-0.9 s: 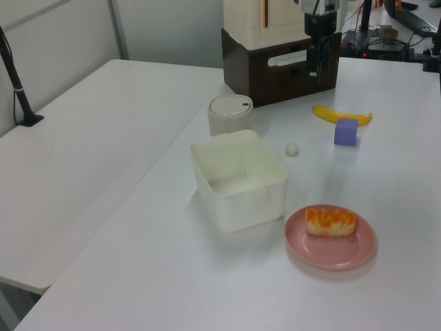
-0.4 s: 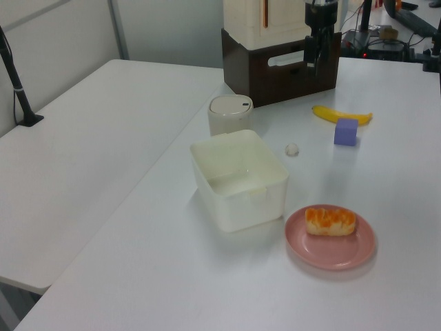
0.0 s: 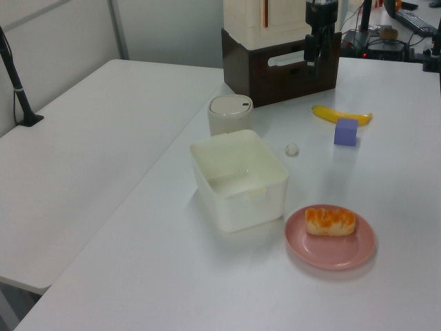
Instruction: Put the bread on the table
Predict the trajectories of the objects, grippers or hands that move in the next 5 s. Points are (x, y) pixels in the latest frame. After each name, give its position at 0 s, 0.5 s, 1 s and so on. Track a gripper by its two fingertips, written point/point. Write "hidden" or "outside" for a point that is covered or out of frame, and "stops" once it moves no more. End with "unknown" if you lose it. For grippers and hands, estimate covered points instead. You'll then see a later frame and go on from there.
gripper: (324, 61)/(313, 74) (327, 57)/(315, 71) (327, 56)/(317, 70) (328, 60)/(318, 73) (328, 62)/(318, 75) (326, 69)/(317, 83) (320, 102)/(316, 118) (322, 148)/(324, 169) (330, 201)/(335, 226) (329, 205)/(334, 229) (330, 212)/(333, 228)

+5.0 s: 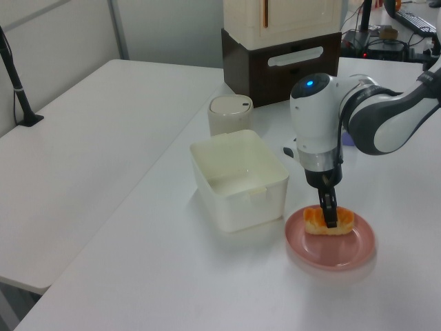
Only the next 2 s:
orange-topped bread roll: (329, 221) (326, 173) (323, 149) (323, 168) (323, 168)
gripper: (330, 211)/(332, 227) (326, 162)/(328, 176) (324, 137)/(324, 150) (321, 120)/(318, 139) (319, 63)/(309, 76)

